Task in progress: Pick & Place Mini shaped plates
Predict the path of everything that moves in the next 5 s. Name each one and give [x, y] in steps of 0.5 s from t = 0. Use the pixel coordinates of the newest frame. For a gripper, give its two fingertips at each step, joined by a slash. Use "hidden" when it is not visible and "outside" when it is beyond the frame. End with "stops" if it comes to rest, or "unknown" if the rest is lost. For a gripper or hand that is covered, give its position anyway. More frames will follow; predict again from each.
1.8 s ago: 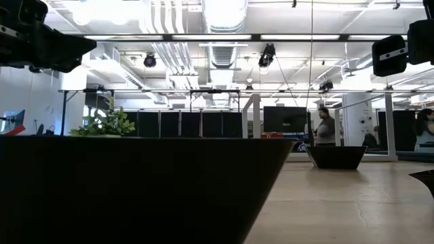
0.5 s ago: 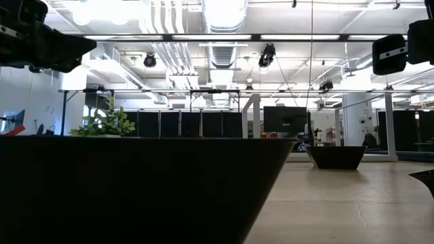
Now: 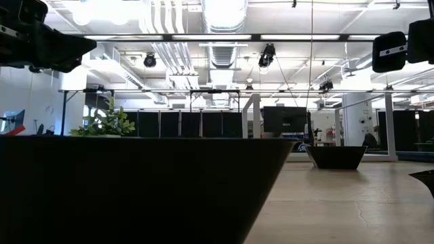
robot's right gripper: [416, 28]/[415, 28] [415, 17]/[415, 17] [371, 32]/[371, 32] [358, 57]/[358, 57] [344, 81]/[344, 81] [324, 104]/[325, 105] [326, 135]/[329, 137] [328, 143]/[331, 144] [333, 154]/[335, 154] [333, 151]/[334, 151] [331, 144]/[331, 144]

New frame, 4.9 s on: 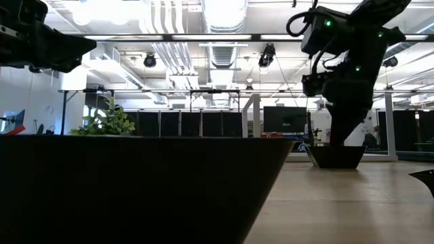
black angular mini plate: [336, 157] [336, 157] [336, 157] [334, 157] [331, 157] [327, 157] [317, 138] [311, 121] [313, 114] [319, 129] [323, 137]
robot's right gripper: [333, 148]/[333, 148] [326, 133]/[326, 133] [325, 141]/[326, 141] [329, 146]/[332, 146] [337, 152]/[339, 152] [338, 152]/[339, 152] [332, 136]/[332, 136] [326, 104]/[326, 104] [326, 105]/[326, 105] [324, 122]/[324, 122] [329, 131]/[329, 131]

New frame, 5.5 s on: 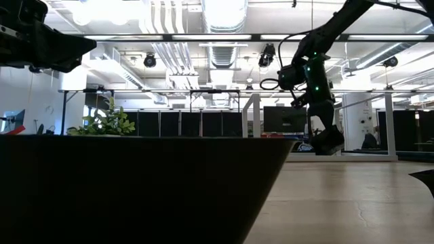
robot's left gripper: [93, 54]/[93, 54] [93, 54]/[93, 54] [93, 54]/[93, 54] [93, 54]/[93, 54] [93, 54]/[93, 54] [93, 54]/[93, 54] [93, 54]/[93, 54] [93, 53]/[93, 53] [95, 23]/[95, 23] [105, 52]/[105, 52] [97, 79]/[97, 79]
robot's right gripper: [329, 131]/[329, 131] [326, 133]/[326, 133] [325, 133]/[325, 133] [325, 133]/[325, 133] [325, 133]/[324, 132] [323, 129]/[323, 128] [308, 89]/[308, 89] [298, 52]/[298, 52] [300, 36]/[300, 36] [296, 28]/[296, 28] [296, 28]/[296, 28]

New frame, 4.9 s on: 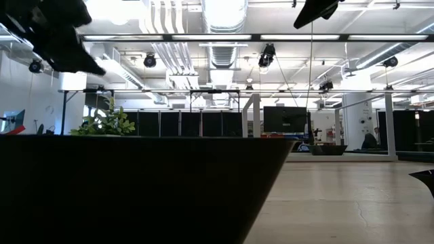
robot's left gripper: [103, 73]/[103, 73] [58, 99]/[58, 99] [60, 109]/[60, 109] [63, 119]/[58, 120] [62, 137]/[58, 139] [61, 143]/[57, 145] [61, 148]/[56, 151] [52, 153]/[46, 155] [38, 162]/[31, 164] [43, 157]/[36, 159] [34, 160]/[27, 161]

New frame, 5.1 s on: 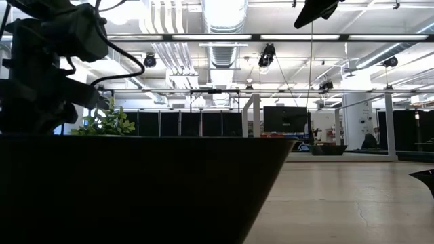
black teardrop mini plate: hidden hidden hidden [78, 107] [149, 64] [186, 34] [208, 23] [218, 23] [219, 20] [221, 19] [224, 20]
robot's left gripper: [32, 160]/[26, 161] [12, 162]/[12, 162] [27, 147]/[27, 147] [90, 95]/[90, 95] [153, 51]/[153, 51] [175, 25]/[175, 25] [197, 12]/[197, 12] [204, 13]/[204, 13] [204, 12]/[204, 12] [205, 11]/[205, 11] [203, 11]/[209, 10]
robot's right gripper: [297, 28]/[297, 28] [297, 27]/[297, 28] [297, 27]/[297, 27] [296, 27]/[296, 27] [274, 10]/[274, 10] [257, 0]/[257, 0] [245, 0]/[246, 3] [233, 6]/[235, 8] stops

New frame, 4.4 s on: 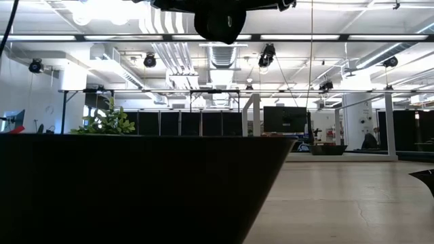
black teardrop mini plate: [220, 18] [224, 20] [227, 21] [249, 14] [276, 57] [285, 96] [284, 137] [279, 146] stops
robot's left gripper: [205, 12]/[205, 12] [204, 11]/[209, 10] [199, 5]/[205, 4] outside outside stops
robot's right gripper: [235, 8]/[235, 8] [235, 8]/[235, 8] [238, 12]/[238, 12] [257, 8]/[257, 8] [283, 52]/[283, 52] [291, 91]/[291, 91] [288, 128]/[288, 128] [283, 136]/[283, 136] stops

